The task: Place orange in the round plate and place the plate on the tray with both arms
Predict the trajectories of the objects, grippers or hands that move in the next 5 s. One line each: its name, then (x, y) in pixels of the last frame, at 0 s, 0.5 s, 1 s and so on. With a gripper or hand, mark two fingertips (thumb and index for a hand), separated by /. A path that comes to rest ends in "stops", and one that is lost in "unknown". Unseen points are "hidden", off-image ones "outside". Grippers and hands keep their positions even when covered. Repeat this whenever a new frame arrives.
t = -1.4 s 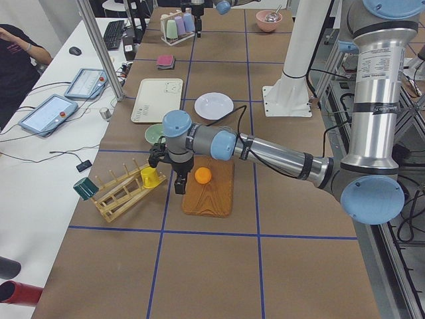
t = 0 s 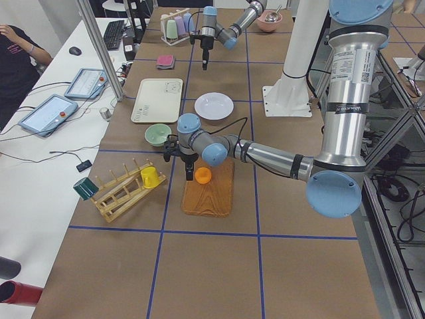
orange: (203, 175) (203, 175) (203, 175) (203, 173) (202, 164) (203, 148) (209, 118) (212, 100) (212, 102) (211, 105) (211, 107)
person's hand: (2, 32)/(0, 27) (2, 34)/(0, 32) (2, 36)/(0, 37) (1, 37)/(0, 41) stops
robot's left gripper: (190, 179)/(190, 163) (194, 183)/(194, 167) (197, 185)/(197, 169) (200, 183)/(200, 167) (202, 181)/(202, 168) (199, 151)/(199, 139) (209, 113)/(207, 103) (212, 103)/(210, 94) (211, 101)/(209, 90) (208, 104)/(207, 92) (207, 105)/(206, 93)
robot's right gripper: (205, 67)/(206, 69) (207, 71)/(208, 73) (208, 72)/(209, 74) (208, 72)/(209, 74) (209, 73)/(210, 75) (213, 79)/(213, 81) (216, 83)/(215, 86) (217, 88)/(217, 90) (218, 91)/(218, 93) (218, 92)/(217, 94) (218, 95)/(217, 97)

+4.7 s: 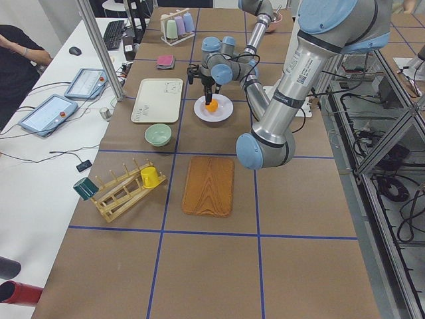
orange: (211, 106) (210, 108) (211, 111) (215, 115) (196, 106) (175, 96) (163, 91) (158, 92) (154, 93) (156, 92) (159, 92)
white round plate: (213, 108) (213, 110) (213, 110) (212, 109) (196, 102) (179, 95) (168, 92) (165, 93) (161, 94) stops
robot's left gripper: (208, 104)/(206, 92) (207, 105)/(205, 93) (205, 104)/(204, 91) (203, 104)/(202, 91) (197, 106)/(199, 94) (189, 112)/(192, 99) (185, 116)/(189, 103) (185, 116)/(189, 103) (185, 115)/(189, 102) (184, 116)/(188, 102) (185, 132)/(191, 118)
robot's right gripper: (217, 93)/(217, 95) (218, 96)/(218, 97) (218, 95)/(218, 95) (216, 92)/(216, 92) (209, 84)/(209, 84) (191, 76)/(192, 77) (177, 77)/(177, 78) (173, 80)/(174, 80) (171, 79)/(175, 82) (175, 68)/(181, 69) (182, 49)/(185, 46)

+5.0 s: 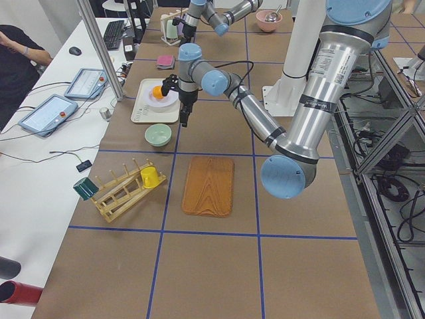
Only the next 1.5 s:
robot's left gripper: (185, 131)/(191, 117) (186, 157)/(194, 142) (191, 185)/(198, 167) (190, 221)/(197, 200)
robot's right gripper: (182, 50)/(185, 47) (189, 30)/(189, 23) (197, 14)/(196, 7) (204, 9)/(203, 3)

